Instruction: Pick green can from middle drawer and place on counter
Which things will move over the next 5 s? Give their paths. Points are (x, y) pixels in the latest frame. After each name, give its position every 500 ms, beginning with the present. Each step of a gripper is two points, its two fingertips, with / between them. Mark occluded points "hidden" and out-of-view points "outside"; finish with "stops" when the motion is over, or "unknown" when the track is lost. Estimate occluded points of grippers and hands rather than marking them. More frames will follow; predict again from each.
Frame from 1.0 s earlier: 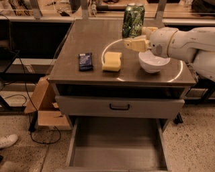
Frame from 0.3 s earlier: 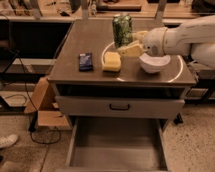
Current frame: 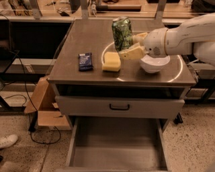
green soda can: (123, 36) (122, 40) (122, 48) (122, 55) (118, 54) (119, 54) (120, 56) (125, 61) (130, 67) (124, 64) (119, 62)
robot gripper with yellow fingers: (120, 55)/(123, 40) (120, 59)/(123, 43) (122, 66)/(124, 51) (122, 72)/(124, 57) (115, 72)/(120, 56) (114, 72)/(121, 57) (115, 74)/(122, 60) (118, 79)/(126, 65) (122, 84)/(131, 70) (116, 81)/(125, 68) (111, 78)/(120, 66)

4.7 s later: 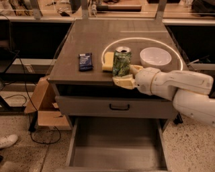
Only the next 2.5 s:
green soda can: (122, 63) (118, 61) (116, 60) (117, 60) (118, 60) (117, 63)
robot gripper with yellow fingers: (114, 80)/(123, 67) (110, 78)/(119, 65) (109, 77)/(117, 64) (108, 77)/(118, 63) (108, 77)/(122, 61) (106, 84)/(131, 59)

